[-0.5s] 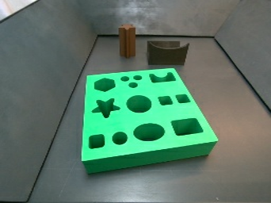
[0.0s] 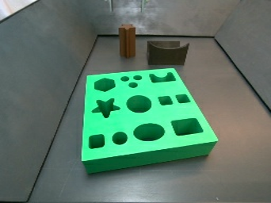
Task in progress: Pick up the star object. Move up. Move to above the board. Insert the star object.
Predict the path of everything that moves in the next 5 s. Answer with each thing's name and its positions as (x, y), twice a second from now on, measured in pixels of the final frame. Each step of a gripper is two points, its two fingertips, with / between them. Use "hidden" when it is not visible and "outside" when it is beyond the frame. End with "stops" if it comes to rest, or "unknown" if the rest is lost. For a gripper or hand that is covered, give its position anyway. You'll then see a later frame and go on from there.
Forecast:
brown star peg: (127, 41) (127, 41) (126, 41) (126, 40) (128, 40) (127, 33) (126, 21) (124, 10) (122, 1) hidden hidden
gripper: (142, 12)/(115, 12) (140, 29)/(115, 29) (139, 41)/(115, 41) (132, 41)/(122, 41) (133, 41)/(122, 41) (135, 32)/(124, 32) (134, 19)/(123, 20) outside/(118, 0) outside outside outside

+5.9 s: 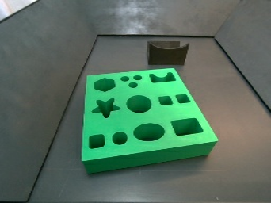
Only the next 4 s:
brown star peg: hidden (121, 4) (104, 25) (103, 58) (107, 73) (104, 83) (102, 89) (101, 92) (100, 95)
gripper: outside outside (119, 21)/(94, 21) (118, 60)/(96, 59) (120, 75)/(101, 70) (117, 85)/(103, 77) (109, 92)/(98, 83) (107, 94)/(98, 84) (106, 101)/(99, 90)

